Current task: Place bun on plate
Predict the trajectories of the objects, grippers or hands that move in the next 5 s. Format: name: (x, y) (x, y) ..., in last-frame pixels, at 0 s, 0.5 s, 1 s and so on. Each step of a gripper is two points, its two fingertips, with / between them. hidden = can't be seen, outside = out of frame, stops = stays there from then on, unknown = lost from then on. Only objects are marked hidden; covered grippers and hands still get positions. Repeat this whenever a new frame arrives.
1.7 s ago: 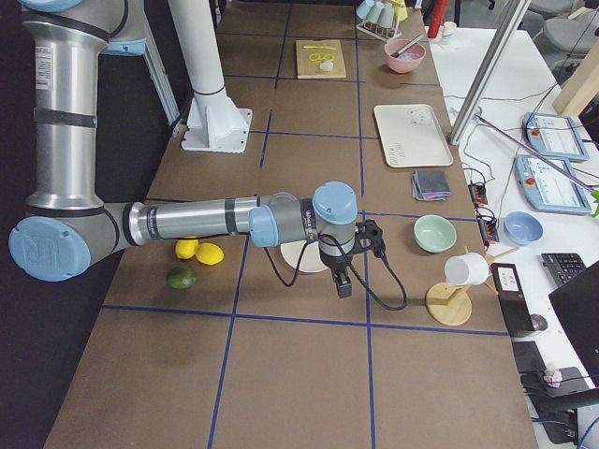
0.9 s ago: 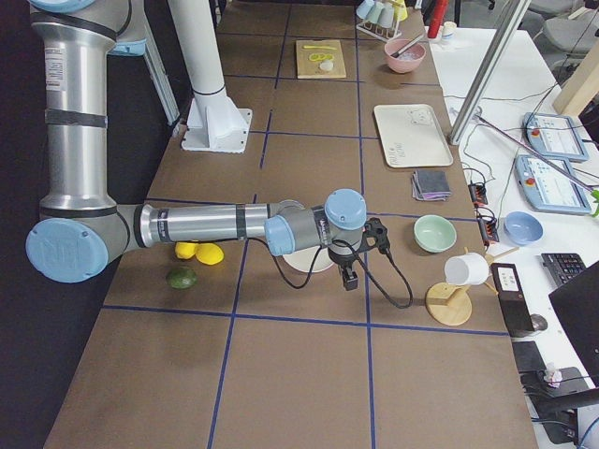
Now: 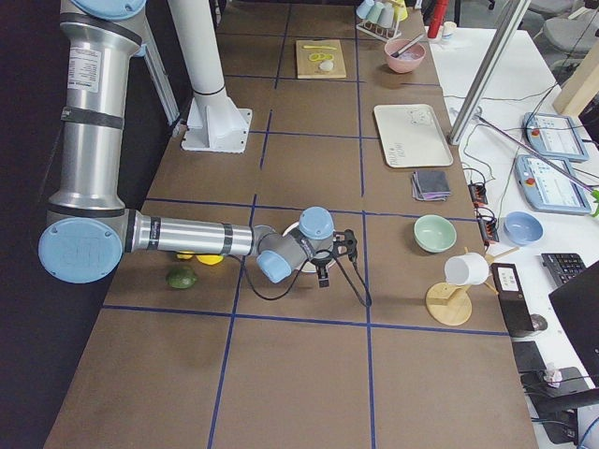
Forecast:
round cream plate: (309, 249) (309, 248) (309, 247) (321, 205) (334, 164) (336, 138) (327, 131) stops
robot's right gripper: (320, 255)/(324, 281) (315, 264)/(318, 283) (316, 271)/(316, 272) (322, 246)/(323, 247) (349, 187)/(350, 188) (344, 150)/(345, 151) (328, 144)/(328, 145) (322, 144)/(322, 149) (337, 141)/(337, 159) (366, 167)/(372, 189) (376, 214)/(388, 238)

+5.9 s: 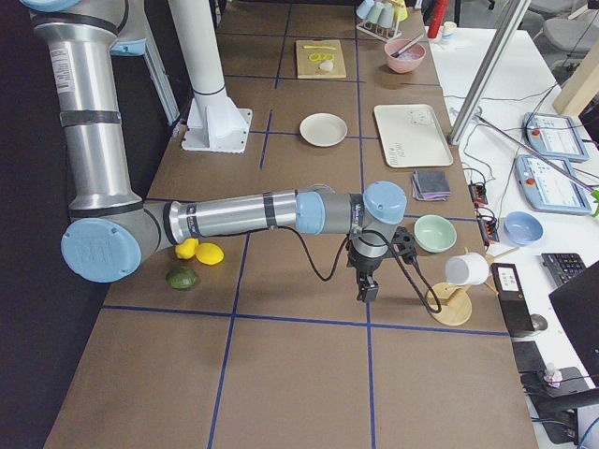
small white bun: (326, 65) (326, 65) (326, 65) (326, 65) (326, 65) (326, 65) (329, 70) (332, 74) (333, 87) (326, 116) (321, 126)
robot's left gripper: outside outside (341, 24)/(337, 31) (331, 51)/(326, 59) (327, 58)/(322, 67) (329, 62)/(324, 70) (328, 67)/(326, 70) (332, 70)/(331, 72) (333, 89)/(333, 92) (325, 119)/(325, 122) (320, 129)/(321, 134)

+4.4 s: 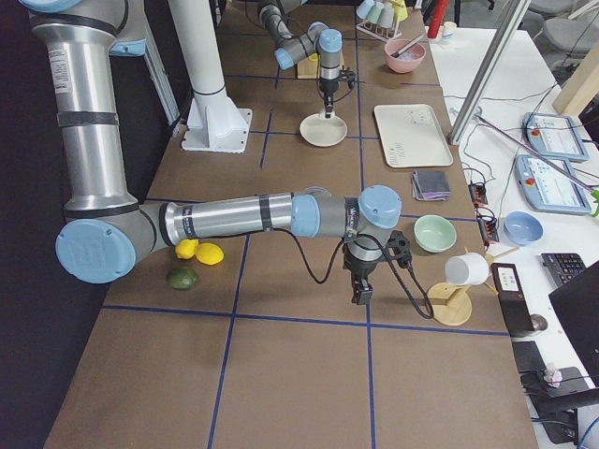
small white bun: (327, 115) (322, 125) stops
robot's left gripper: (326, 116)/(327, 119) (320, 129)/(321, 133) (323, 121)/(324, 133) (335, 92)/(333, 103) (350, 40)/(346, 49) (344, 2)/(340, 9) outside/(330, 1) stops

